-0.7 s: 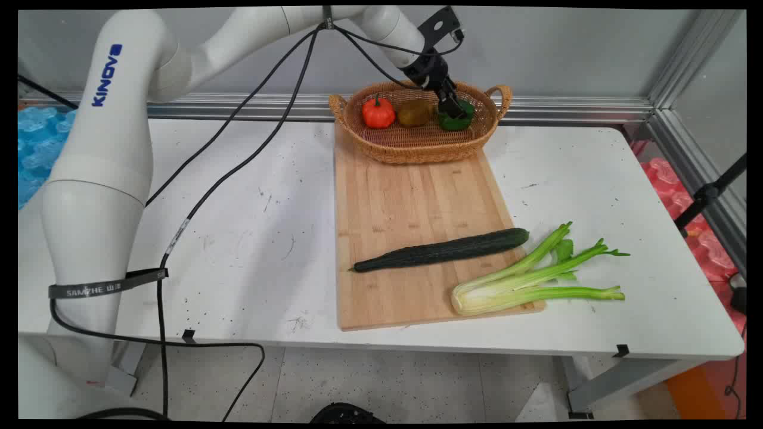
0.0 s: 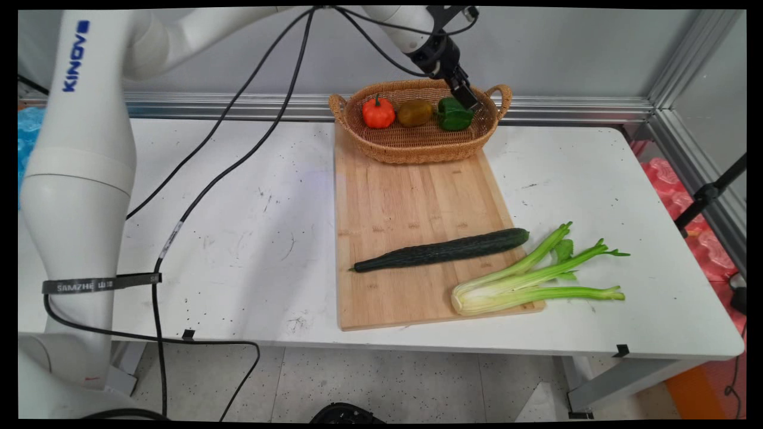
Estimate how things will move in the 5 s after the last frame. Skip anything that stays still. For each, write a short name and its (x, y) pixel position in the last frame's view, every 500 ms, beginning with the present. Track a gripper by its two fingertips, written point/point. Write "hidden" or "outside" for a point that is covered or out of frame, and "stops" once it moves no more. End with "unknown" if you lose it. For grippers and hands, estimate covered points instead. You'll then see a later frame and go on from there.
dark green cucumber: (444, 250) (444, 250) (444, 250) (444, 250) (444, 250) (444, 250) (444, 250) (443, 247) (446, 238) (455, 200) (466, 153)
black robot gripper: (475, 108)/(459, 91) (463, 140)/(447, 121) (451, 172)/(435, 151) (435, 211)/(429, 192) (418, 251)/(423, 235) (421, 257)/(437, 252) (441, 268)/(432, 244) (440, 264)/(433, 244) (442, 253)/(436, 235) (450, 215)/(443, 198) (459, 168)/(452, 151)

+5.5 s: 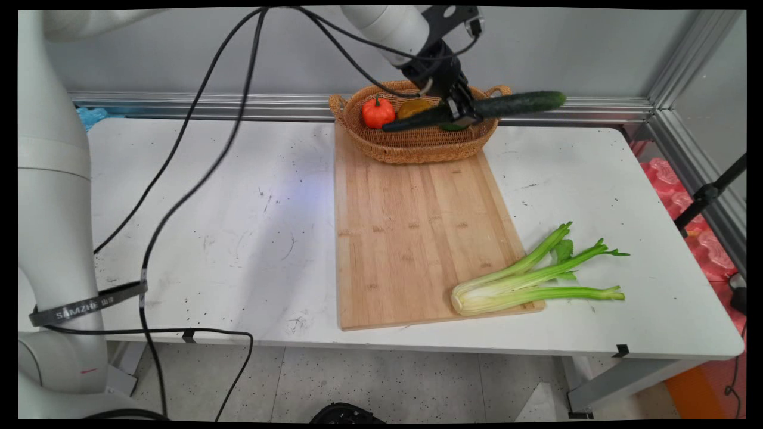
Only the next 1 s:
dark green cucumber: (477, 110) (465, 101) (456, 106)
black robot gripper: (469, 124)/(460, 107) (457, 112)/(450, 97) (450, 116)/(444, 102)

